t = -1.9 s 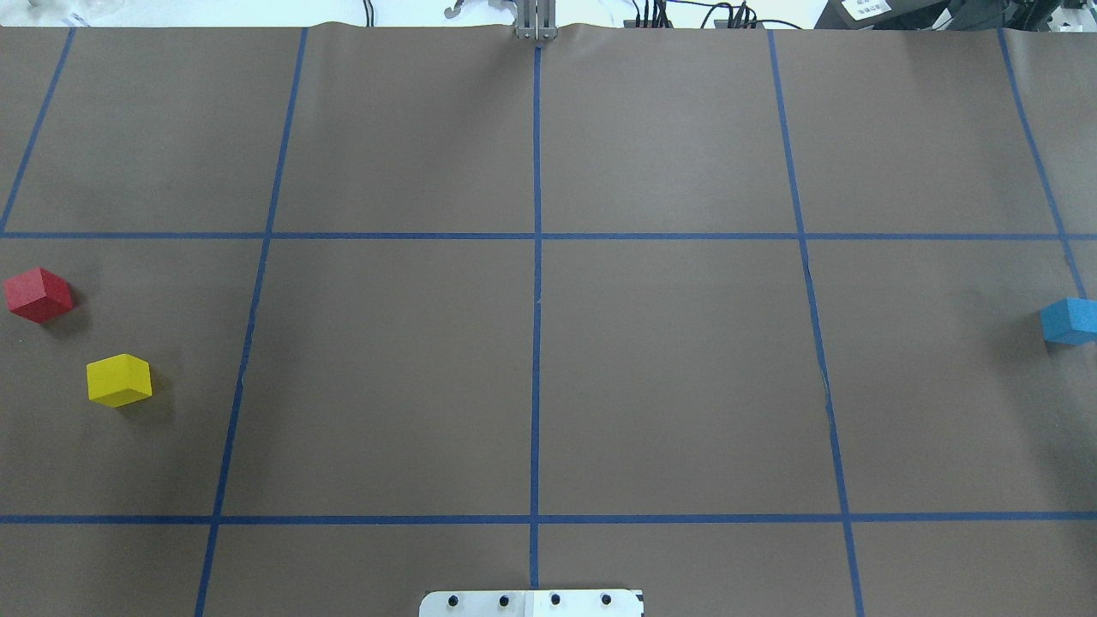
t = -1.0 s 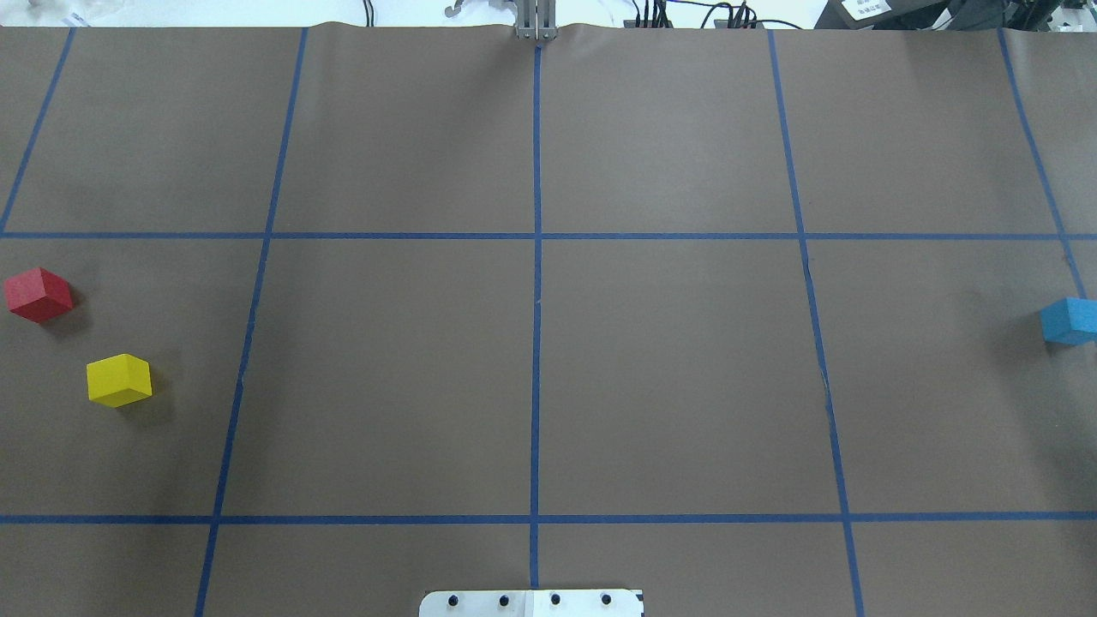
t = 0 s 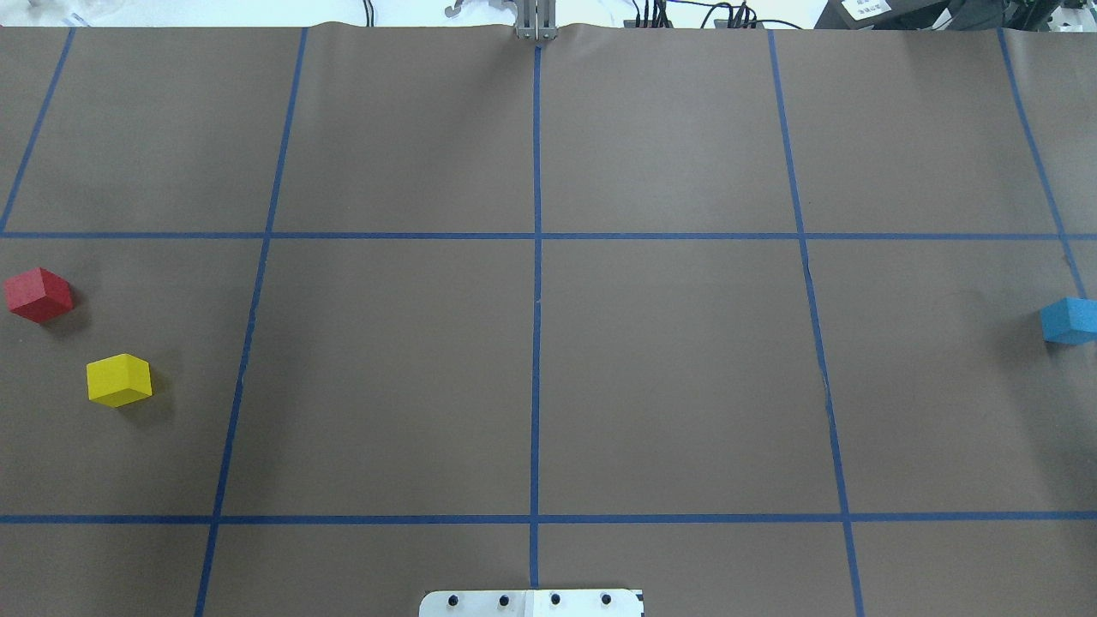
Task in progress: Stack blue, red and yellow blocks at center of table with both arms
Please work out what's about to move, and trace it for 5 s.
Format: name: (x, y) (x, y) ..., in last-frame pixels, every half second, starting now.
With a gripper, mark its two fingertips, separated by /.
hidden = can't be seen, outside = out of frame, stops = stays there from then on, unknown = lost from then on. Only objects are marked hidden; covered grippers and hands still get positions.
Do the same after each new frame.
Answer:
blue block: (1070, 320) (1070, 320) (1070, 320) (1070, 320) (1070, 320) (1070, 320) (1065, 312) (944, 272) (805, 268) (680, 291) (555, 315)
robot's right gripper: outside outside outside (1061, 316)/outside (1053, 326)/outside (1046, 325)/outside (1045, 317)/(1080, 317) (955, 264)/(991, 267) (687, 278)/(724, 284) (536, 305)/(573, 312) (521, 321)/(558, 328)

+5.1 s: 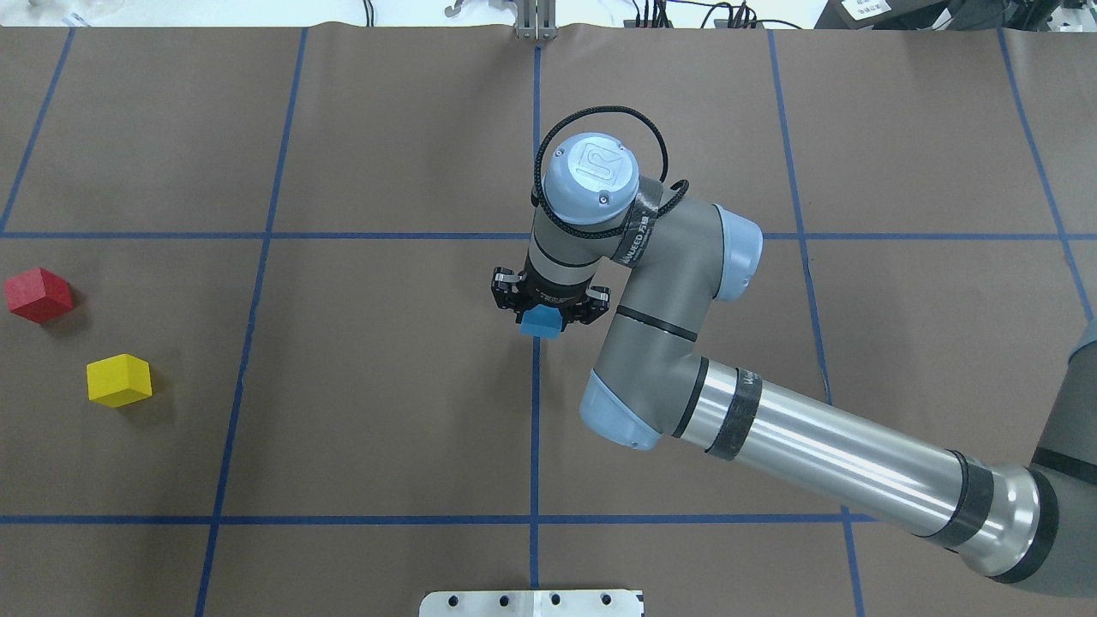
blue block: (542, 317) (539, 324) (536, 331) stops
robot's left gripper: outside outside outside outside outside outside outside outside outside/(7, 253) outside/(55, 264) (1, 299)/(66, 279)
robot's right gripper: (521, 322)/(557, 328) (515, 329)/(551, 334) (516, 337)/(552, 340) (517, 340)/(553, 343) (516, 345)/(552, 347) (509, 344)/(559, 346) (519, 324)/(585, 328) (586, 304)/(657, 313) (617, 294)/(687, 304) (626, 296)/(696, 305) (627, 300)/(697, 308)

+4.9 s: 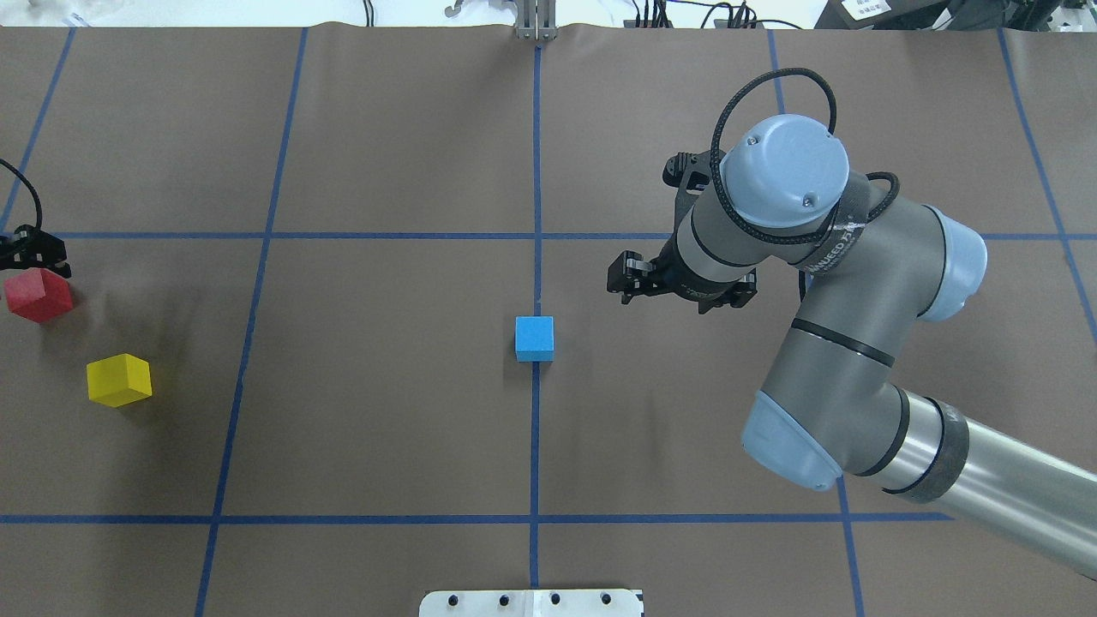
red block: (39, 295) (39, 295) (50, 289) (173, 237) (333, 273) (493, 310) (524, 320) (525, 323) stops
robot's left gripper: (1, 297)/(66, 277) (5, 303)/(64, 285) (37, 285)/(75, 274) (189, 243)/(230, 234) (415, 277)/(457, 272) (510, 318)/(549, 319) stops
robot's right gripper: (627, 300)/(697, 308) (626, 299)/(696, 307) (628, 291)/(699, 299) (676, 275)/(748, 286) (752, 265)/(825, 279) (825, 262)/(900, 274) (879, 261)/(954, 269) stops

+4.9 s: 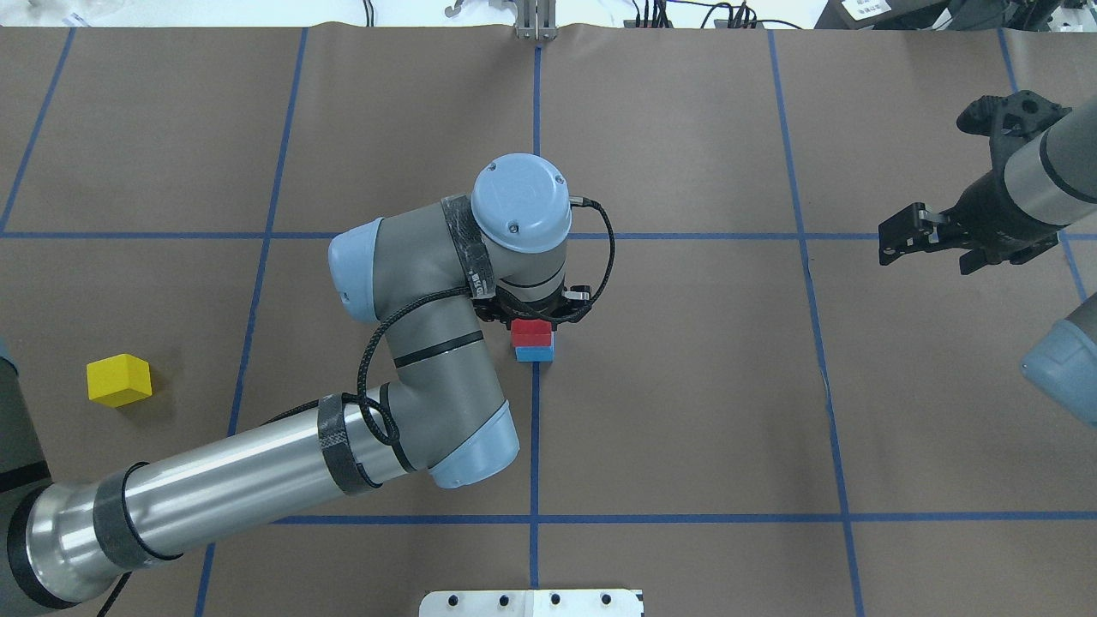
robot's left gripper: (513, 322)/(551, 323) (515, 323)/(553, 324) (517, 324)/(555, 325) (518, 325)/(556, 326) (517, 326)/(555, 328) (512, 326)/(561, 328) (504, 323)/(571, 325) (423, 335)/(499, 337) (216, 366)/(294, 367) (82, 357)/(158, 358) (86, 358)/(157, 353)

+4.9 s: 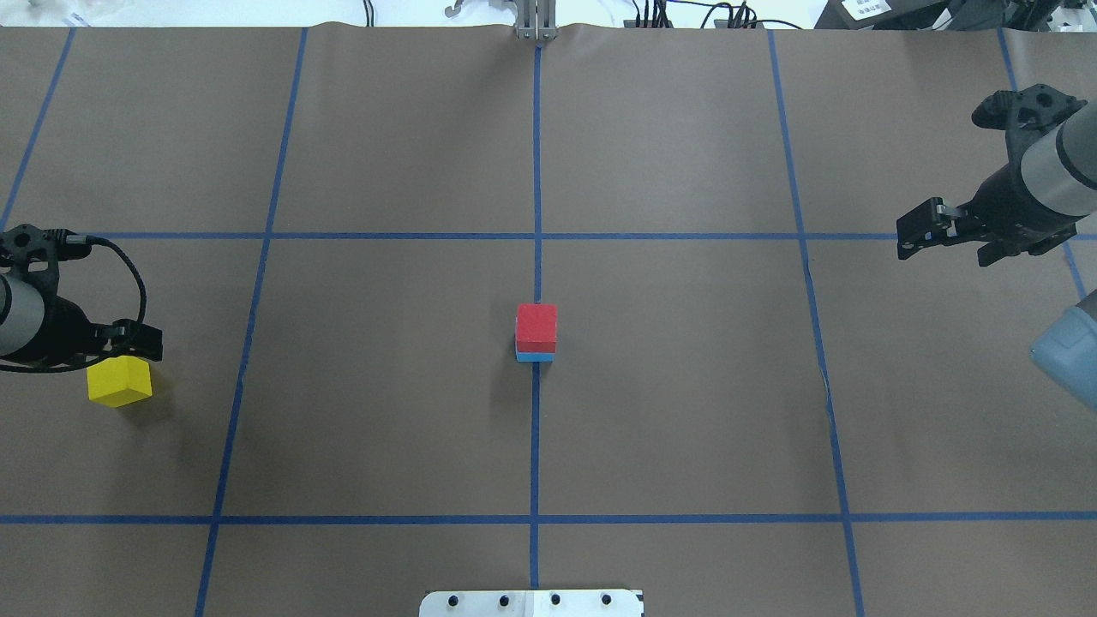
yellow block: (118, 381) (118, 381) (118, 381) (118, 381) (118, 381) (186, 362) (293, 334) (394, 310) (459, 307) (525, 303) (532, 311)
robot's left gripper: (85, 357)/(157, 352) (81, 373)/(151, 365) (77, 383)/(148, 372) (77, 386)/(147, 374) (81, 388)/(144, 377) (111, 381)/(152, 372) (224, 348)/(262, 340) (398, 303)/(439, 300) (491, 286)/(534, 287) (506, 304)/(548, 307) (512, 313)/(554, 317)
robot's right gripper: (901, 254)/(976, 260) (900, 253)/(975, 259) (900, 253)/(974, 258) (899, 253)/(974, 258) (899, 252)/(974, 258) (900, 252)/(975, 258) (910, 248)/(985, 256) (948, 247)/(1023, 254) (995, 239)/(1069, 245) (1012, 249)/(1085, 253) (1015, 248)/(1088, 253)

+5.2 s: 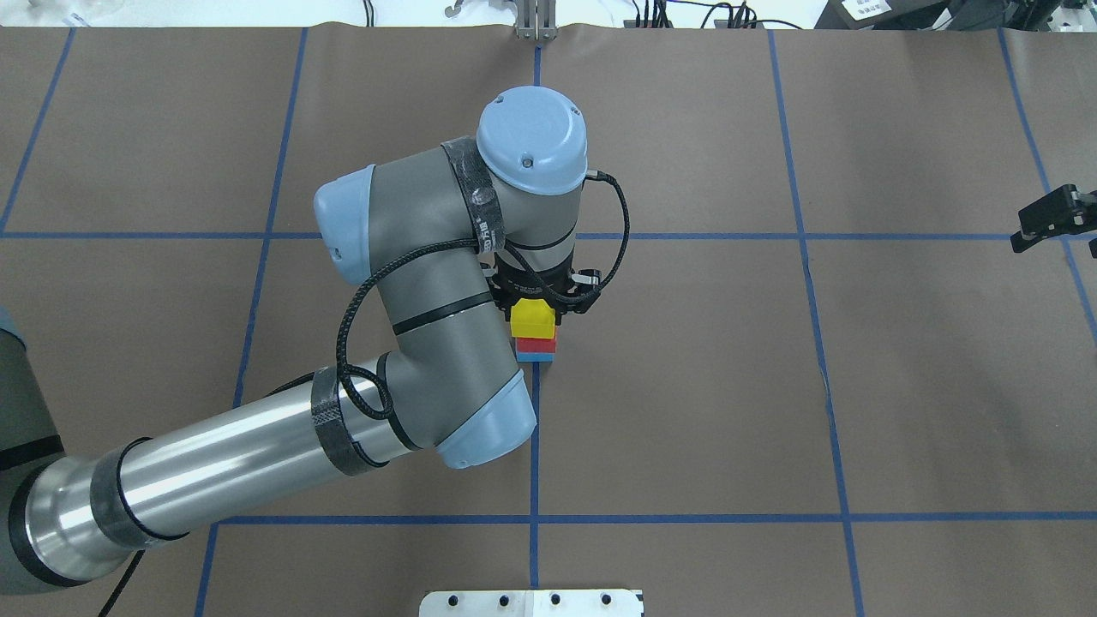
robot's left gripper: (512, 314)/(555, 318) (513, 314)/(555, 318) (513, 315)/(555, 318) (514, 315)/(556, 319) (515, 316)/(557, 319) (516, 316)/(558, 320) (517, 315)/(560, 319) (503, 312)/(575, 318) (441, 293)/(519, 300) (134, 257)/(210, 276) outside
robot's right gripper: (1016, 247)/(1089, 252) (1016, 247)/(1089, 252) (1017, 247)/(1090, 252) (1017, 247)/(1090, 252) (1017, 248)/(1090, 253) (1017, 248)/(1090, 253) (1017, 247)/(1090, 252) (1016, 245)/(1089, 250) (1028, 238)/outside (1087, 235)/outside outside

